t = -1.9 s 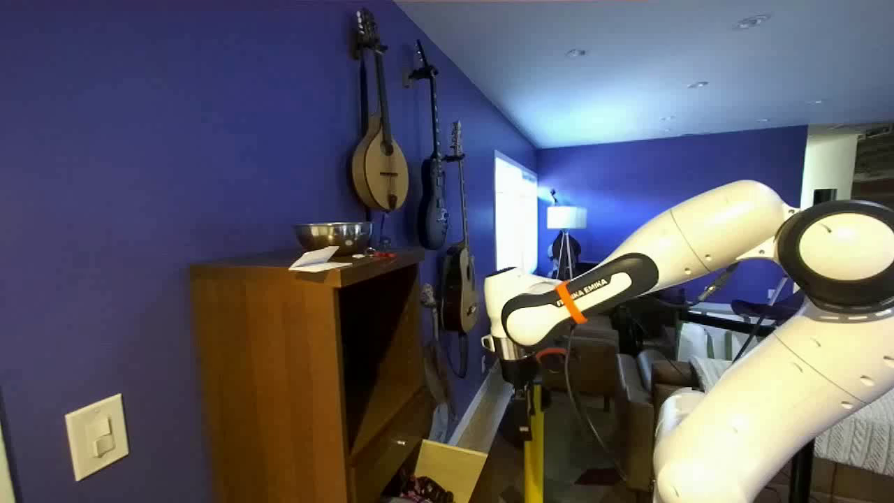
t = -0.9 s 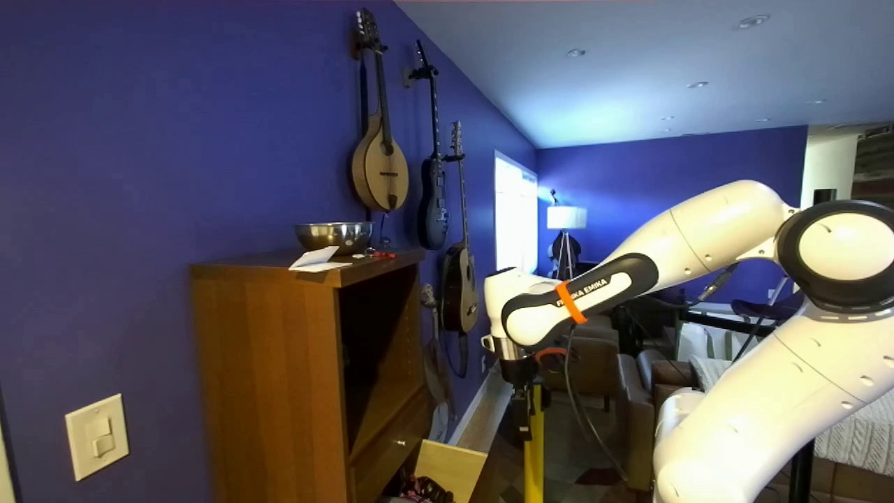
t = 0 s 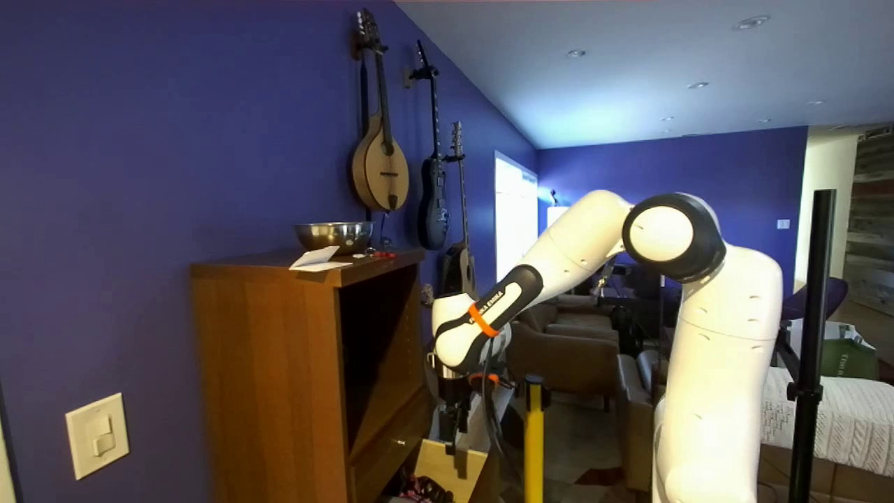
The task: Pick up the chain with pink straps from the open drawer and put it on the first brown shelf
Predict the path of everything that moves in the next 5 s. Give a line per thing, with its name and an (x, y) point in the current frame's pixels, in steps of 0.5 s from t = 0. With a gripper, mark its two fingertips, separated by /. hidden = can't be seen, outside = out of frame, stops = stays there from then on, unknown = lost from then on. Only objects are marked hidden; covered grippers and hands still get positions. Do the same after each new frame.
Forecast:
metal chain with pink straps: (423, 492) (423, 492) (423, 492) (423, 492) (423, 492) (423, 492) (423, 492) (423, 487) (436, 479) (445, 463) (444, 443)
gripper: (466, 431)/(454, 452) (454, 439)/(441, 459) (454, 473)/(432, 492) (446, 493)/outside (432, 500)/outside (429, 501)/outside (428, 497)/(425, 501) (427, 477)/(424, 480) (439, 476)/(437, 478) (458, 439)/(456, 441) (451, 407)/(450, 410)

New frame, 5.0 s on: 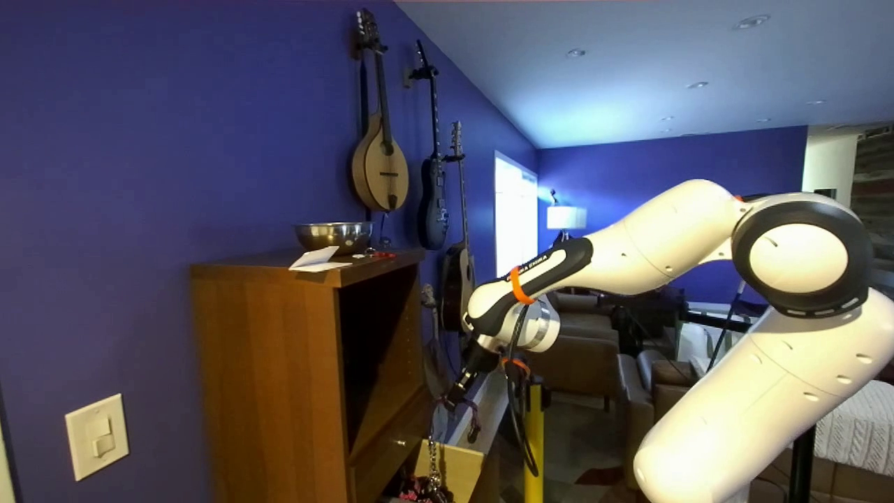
metal chain with pink straps: (444, 443) (434, 422) (434, 415) (426, 399) (418, 384) (411, 377) (406, 376) (400, 376) (395, 377) (374, 386) (369, 388)
gripper: (451, 407)/(450, 410) (446, 365)/(444, 368) (443, 358)/(441, 361) (436, 317)/(434, 319) (425, 292)/(423, 295) (423, 283)/(419, 285) (409, 292)/(406, 294) (395, 299)/(391, 301) (390, 304)/(386, 306) (357, 312)/(353, 315) (335, 310)/(331, 312)

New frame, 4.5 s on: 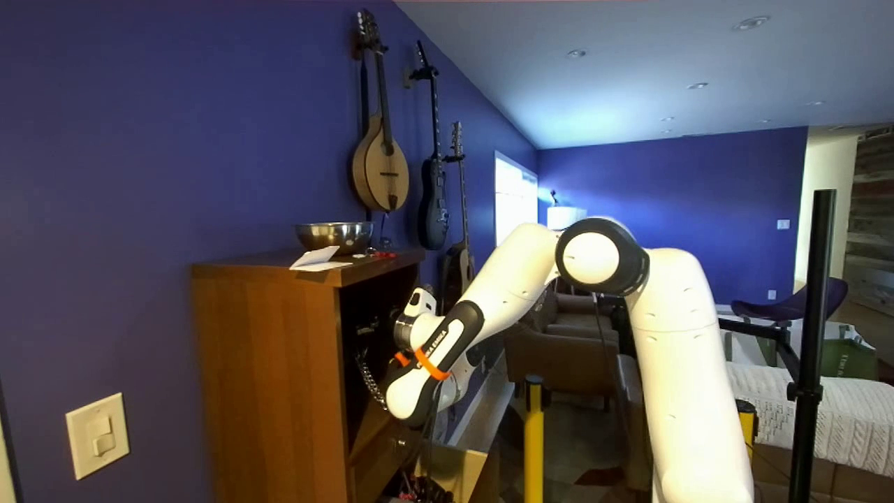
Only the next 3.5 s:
metal chain with pink straps: (373, 387) (369, 388) (364, 390) (360, 391) (359, 400) stops
gripper: (355, 312)/(351, 314) (333, 309)/(330, 312) (315, 318)/(310, 323) (335, 318)/(319, 334) (347, 341)/(332, 365) (377, 361)/(365, 387) (387, 375)/(374, 401) (423, 341)/(406, 361)

